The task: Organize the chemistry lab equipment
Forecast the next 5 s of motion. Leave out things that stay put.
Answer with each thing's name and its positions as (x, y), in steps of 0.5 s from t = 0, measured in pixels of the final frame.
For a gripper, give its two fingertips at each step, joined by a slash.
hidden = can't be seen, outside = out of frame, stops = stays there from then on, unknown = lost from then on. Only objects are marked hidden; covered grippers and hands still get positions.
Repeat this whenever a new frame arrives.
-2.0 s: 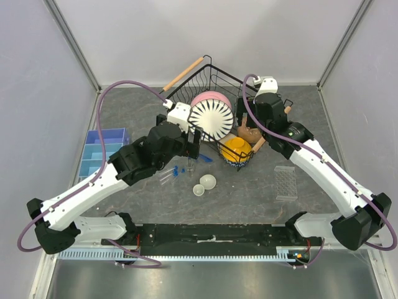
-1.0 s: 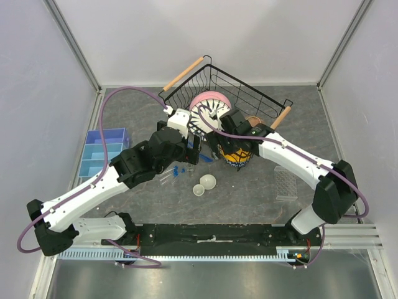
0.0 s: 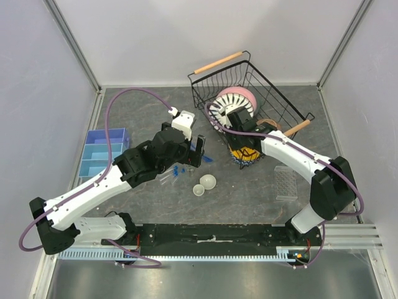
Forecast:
black wire dish rack with dishes: (248, 110) (292, 110) (310, 112) stops
robot's left gripper: (180, 142)/(203, 151) (183, 144)/(205, 153) (184, 144)/(206, 153) (185, 144)/(207, 152) (184, 143)/(206, 151) (183, 143)/(205, 151) (174, 144)/(197, 151) (168, 155)/(191, 161) (170, 158)/(192, 166) stops
robot's right gripper: (233, 144)/(233, 144) (258, 133)/(258, 133) (271, 131)/(271, 131) (270, 129)/(270, 129) (266, 124)/(266, 124) (254, 117)/(269, 117) (247, 113)/(267, 112) (256, 174)/(277, 177) (267, 181)/(287, 190) (267, 179)/(286, 188) (261, 177)/(280, 182)

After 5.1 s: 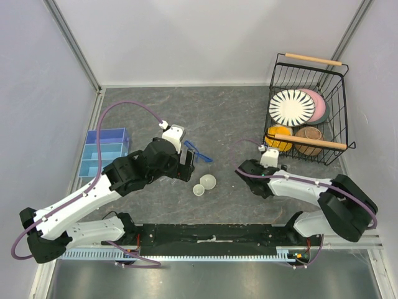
clear test tube rack: hidden hidden (245, 166) (234, 137) (230, 127) stops
robot's left gripper: (171, 160)/(193, 167) (165, 160)/(187, 168) (165, 161)/(187, 168) (168, 158)/(190, 166) (175, 153)/(197, 160) (170, 155)/(192, 159) (158, 180)/(178, 182) (165, 187)/(181, 188) (168, 183)/(181, 183) (171, 180)/(183, 179) (174, 179)/(179, 178)
robot's right gripper: (258, 177)/(278, 182) (218, 180)/(237, 179) (222, 163)/(241, 164) (212, 136)/(230, 135) (215, 124)/(232, 119) (205, 130)/(224, 122) (205, 137)/(226, 127) (207, 146)/(227, 135) (209, 150)/(228, 139) stops

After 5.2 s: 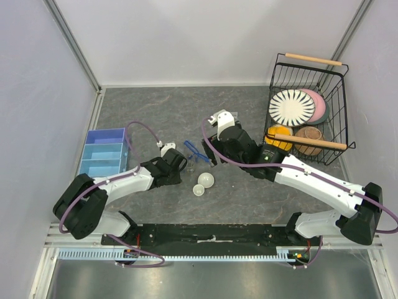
blue-capped test tube: hidden hidden (187, 178) (199, 182) (205, 192) (206, 193) (206, 193) hidden hidden hidden hidden
robot's left gripper: (174, 179)/(178, 179) (175, 186)/(177, 186) (182, 177)/(184, 177) (198, 188)/(198, 189) (201, 195)/(201, 196) (201, 197)/(201, 199) (201, 198)/(201, 199) (196, 164)/(205, 178) (162, 156)/(182, 162) (161, 162)/(181, 168) (166, 164)/(185, 171)
robot's right gripper: (208, 152)/(227, 142) (205, 156)/(224, 145) (211, 161)/(230, 149) (214, 190)/(221, 173) (211, 201)/(214, 186) (207, 197)/(210, 186) (206, 191)/(206, 190) (207, 175)/(207, 175) (223, 128)/(223, 128) (220, 106)/(220, 106) (225, 104)/(225, 104)

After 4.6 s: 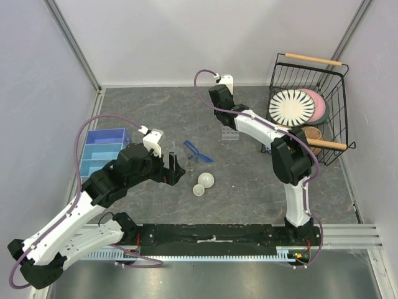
robot's right gripper: (223, 106)/(223, 106) (225, 103)/(225, 103) (227, 108)/(227, 108) (228, 104)/(228, 104) (226, 106)/(226, 106) (225, 110)/(225, 110) (225, 111)/(225, 111) (227, 112)/(227, 112) (227, 112)/(227, 112) (225, 111)/(231, 111) (223, 111)/(230, 110)

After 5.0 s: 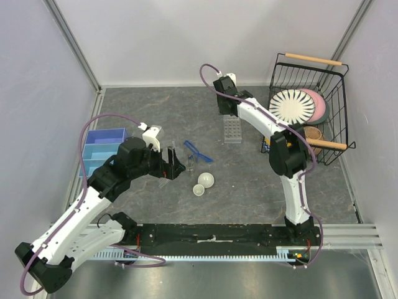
robot's left gripper: (166, 162)/(184, 167) (163, 171)/(182, 172) (160, 184)/(177, 180) (156, 187)/(173, 183) (157, 184)/(173, 181) (158, 182)/(175, 180) (160, 183)/(175, 181) (162, 187)/(175, 185) (167, 189)/(173, 188) (171, 189)/(171, 189) (179, 192)/(179, 192)
robot's right gripper: (224, 111)/(231, 110) (220, 106)/(230, 104) (221, 126)/(231, 123) (224, 128)/(234, 126) (226, 126)/(235, 124) (226, 127)/(235, 124) (226, 128)/(234, 126) (226, 130)/(232, 128) (226, 132)/(230, 131) (227, 135)/(231, 134) (227, 136)/(231, 135)

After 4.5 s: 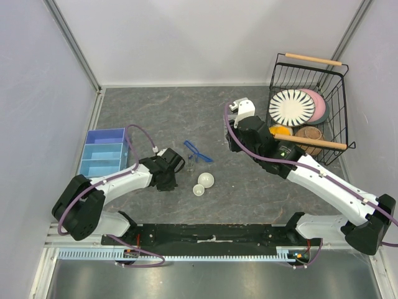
blue-capped test tube: hidden hidden hidden (201, 194) (204, 198) (207, 201) (208, 202) (207, 202) (205, 188) hidden hidden
robot's left gripper: (171, 189)/(171, 189) (180, 191)/(180, 191) (189, 193)/(189, 193) (196, 208)/(196, 208) (198, 212)/(198, 212) (199, 212)/(199, 212) (198, 212)/(198, 212) (198, 212)/(198, 212) (196, 196)/(202, 211) (178, 172)/(193, 185) (171, 170)/(189, 181)
robot's right gripper: (227, 135)/(231, 134) (227, 137)/(231, 135) (219, 155)/(231, 146) (218, 190)/(223, 179) (214, 198)/(215, 189) (209, 203)/(209, 194) (207, 202)/(209, 194) (208, 199)/(208, 199) (208, 185)/(208, 185) (228, 133)/(228, 133) (234, 117)/(234, 117)

